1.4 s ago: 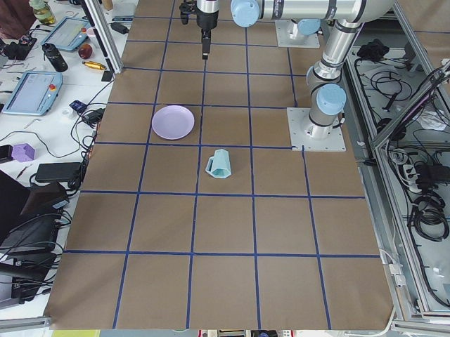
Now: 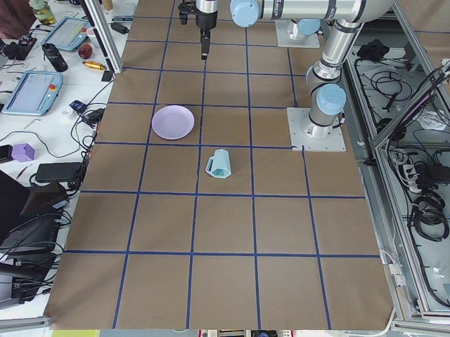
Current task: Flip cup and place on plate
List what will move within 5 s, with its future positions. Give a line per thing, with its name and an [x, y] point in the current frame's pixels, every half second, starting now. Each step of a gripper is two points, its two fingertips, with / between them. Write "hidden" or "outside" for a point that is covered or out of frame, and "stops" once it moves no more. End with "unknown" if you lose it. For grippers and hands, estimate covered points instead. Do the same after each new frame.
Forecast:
robot's left gripper: [204, 60]/[203, 46] [204, 65]/[203, 50] [207, 87]/[205, 71] [215, 115]/[214, 96] [227, 133]/[227, 114] [230, 158]/[230, 138] [225, 173]/[224, 153] [227, 172]/[225, 152] [224, 171]/[222, 152] [219, 167]/[218, 151] [219, 158]/[219, 152]

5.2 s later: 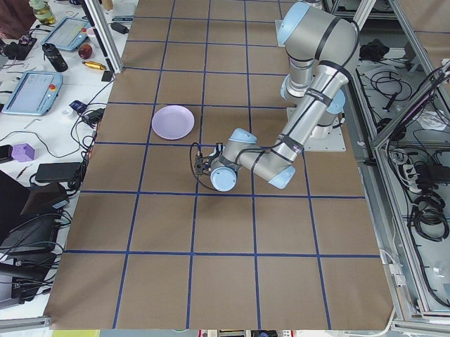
mint green faceted cup: hidden hidden hidden [200, 117] [189, 115] [178, 112] [174, 114] stops
robot's left gripper: [219, 155]/[219, 151] [218, 148]/[218, 145] [213, 132]/[213, 129] [203, 109]/[203, 107] [189, 101]/[190, 100] [180, 106]/[181, 104] [179, 109]/[180, 108] [179, 112]/[180, 110] stops

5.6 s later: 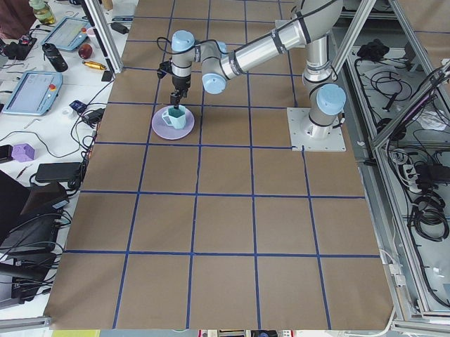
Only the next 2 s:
robot's left gripper: [177, 108]/[184, 99] [191, 83]/[197, 69] [209, 53]/[210, 38] [217, 46]/[218, 33] [213, 47]/[214, 34]

